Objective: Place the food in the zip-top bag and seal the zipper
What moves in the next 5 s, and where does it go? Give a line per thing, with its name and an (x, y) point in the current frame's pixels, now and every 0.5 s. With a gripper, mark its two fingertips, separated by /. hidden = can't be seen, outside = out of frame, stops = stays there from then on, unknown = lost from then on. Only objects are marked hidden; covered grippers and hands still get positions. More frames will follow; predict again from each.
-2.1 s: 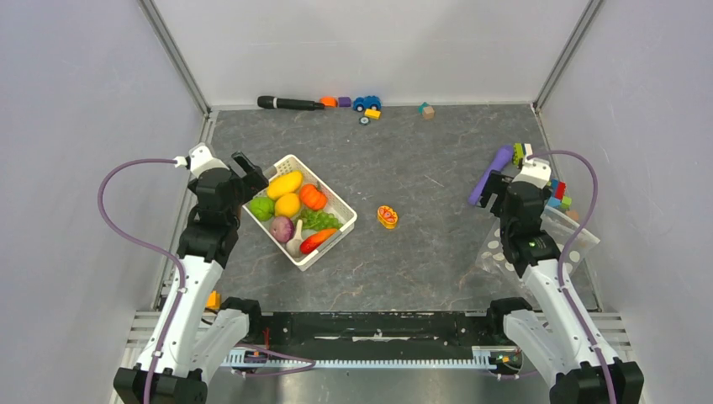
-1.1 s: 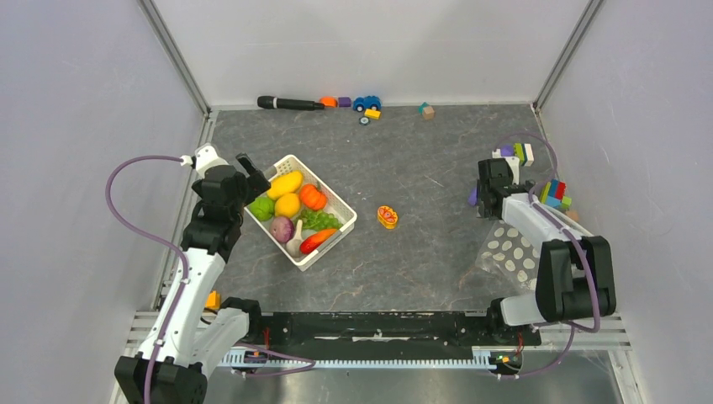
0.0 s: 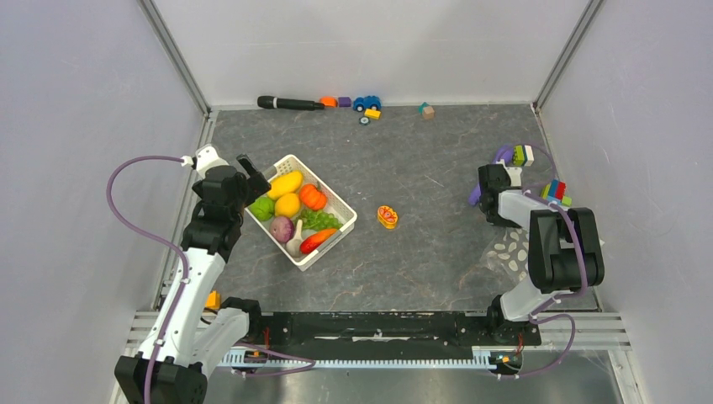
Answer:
clear dotted zip-top bag: (537, 248) (537, 246) (535, 227) (477, 186) (417, 179) (392, 191) (389, 197) (386, 193) (385, 159) (380, 157) (384, 166)
robot's left gripper: (231, 192)/(259, 174) (231, 192)/(260, 175) (236, 192)/(264, 175) (246, 192)/(274, 176) (290, 181)/(309, 164) (333, 186)/(348, 167) (359, 183)/(361, 181) (367, 168)/(367, 168) (372, 124)/(372, 124) (375, 128)/(375, 128) (385, 140)/(385, 140)
robot's right gripper: (509, 224)/(521, 225) (515, 226)/(515, 226) (519, 199)/(519, 199) (464, 170)/(464, 170) (412, 188)/(412, 188) (391, 212)/(391, 212) (388, 220)/(388, 220) (384, 227)/(404, 199) (386, 203)/(412, 181) (389, 192)/(417, 174) (390, 162)/(424, 158)

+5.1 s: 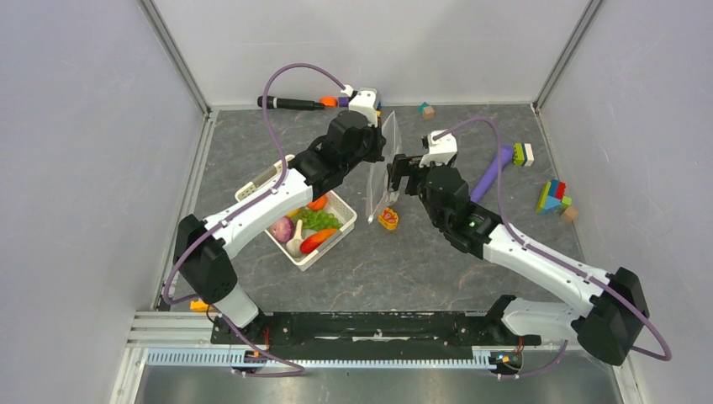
clear dotted zip-top bag: (384, 167) (399, 167) (418, 170) (433, 182) (433, 190) (428, 193) stops
orange toy pumpkin: (313, 198) (313, 198) (313, 198) (313, 198) (313, 198) (313, 198) (313, 198) (314, 198) (313, 192) (330, 182) (383, 191)
robot's left gripper: (385, 140)/(385, 140) (376, 141)/(376, 141) (378, 145)/(378, 145) (402, 160)/(424, 168) (368, 171)/(395, 179) (302, 189)/(332, 182) (296, 204)/(320, 190) (303, 202)/(319, 193) (299, 193)/(313, 184) (323, 185)/(336, 180) (373, 191)/(384, 194)
robot's right gripper: (390, 163)/(424, 160) (425, 158)/(426, 158) (459, 155)/(459, 155) (457, 165)/(457, 165) (437, 175)/(437, 175) (429, 180)/(429, 180) (426, 181)/(426, 181) stops

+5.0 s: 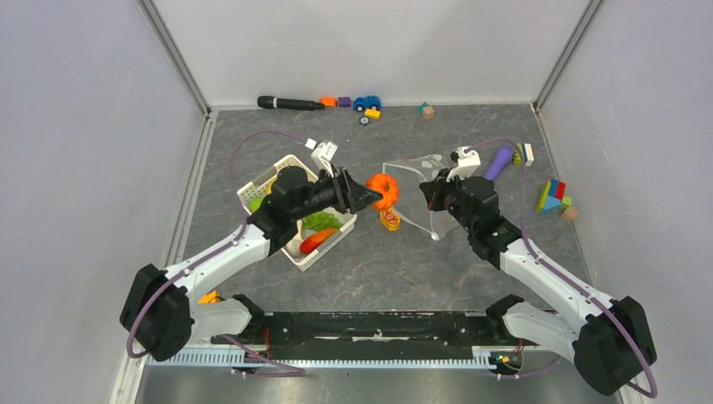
orange toy pumpkin: (382, 191) (395, 189) (399, 202) (429, 197) (434, 192) (436, 188) (438, 186) (440, 185) stops
robot's left gripper: (371, 192)/(382, 195) (385, 189)/(396, 191) (384, 187)/(403, 189) (379, 186)/(400, 190) (311, 184)/(340, 176) (282, 195)/(311, 183) (285, 224)/(312, 214) (290, 226)/(307, 221) (295, 225)/(304, 223) (297, 224)/(301, 223) (295, 213)/(295, 213)
robot's right gripper: (422, 183)/(422, 183) (415, 183)/(415, 183) (412, 185)/(412, 185) (415, 185)/(415, 185) (423, 185)/(423, 185) (427, 186)/(427, 186) (430, 190)/(430, 190) (432, 192)/(432, 192) (435, 191)/(435, 191) stops

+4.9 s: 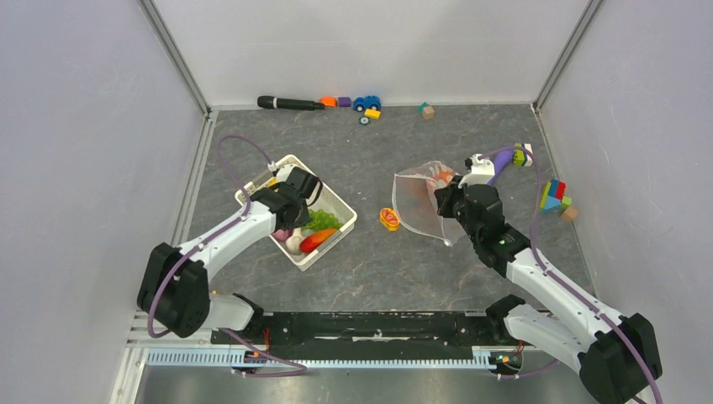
orange toy pumpkin: (443, 183) (443, 183) (442, 183) (441, 184) (439, 187) (434, 198) (429, 201) (432, 202) (436, 201) stops
white toy garlic: (294, 239) (293, 209) (338, 185) (383, 194) (406, 190) (419, 189) (427, 187) (416, 200) (429, 210) (443, 217) (443, 217)
robot's left gripper: (298, 221)/(298, 221) (289, 190)/(289, 190) (330, 170)/(330, 170) (378, 179)/(378, 179) (403, 178)/(403, 178) (418, 173)/(418, 173) (414, 176)/(414, 176) (411, 187)/(411, 188) (407, 192)/(429, 207) (372, 187)/(398, 201) (288, 196)/(321, 190)

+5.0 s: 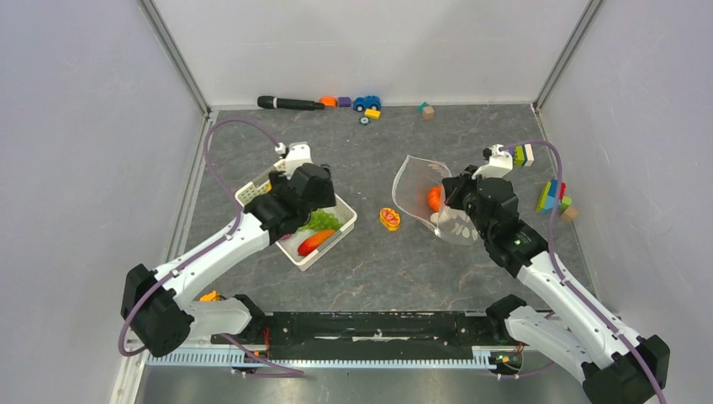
purple toy onion: (283, 227) (283, 227) (283, 227) (283, 227) (283, 230) (287, 230) (287, 227) (294, 216) (310, 202) (336, 193) (374, 190)
robot's left gripper: (293, 195)/(326, 190) (263, 207)/(294, 197) (265, 218)/(294, 208) (268, 221)/(296, 213) (270, 225)/(297, 217) (279, 225)/(297, 220) (279, 223)/(297, 217) (272, 216)/(290, 208) (290, 195)/(308, 188) (330, 175)/(343, 175) (376, 179)/(388, 183)

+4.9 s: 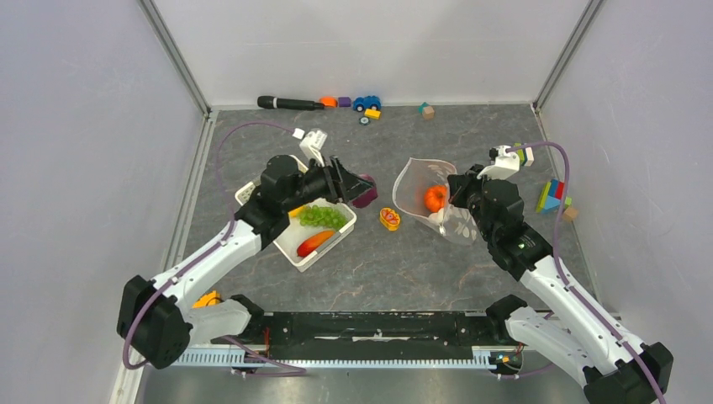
purple toy onion: (363, 191) (400, 186) (423, 193) (430, 208) (431, 211) stops
robot's left gripper: (361, 181)/(373, 183) (401, 173)/(413, 178) (423, 182)/(438, 188) (421, 187)/(447, 199) (421, 187)/(447, 201) (357, 181)/(390, 187) (296, 190)/(327, 179) (278, 206)/(300, 185) (277, 211)/(293, 186) (282, 217)/(297, 192) (282, 218)/(295, 193)

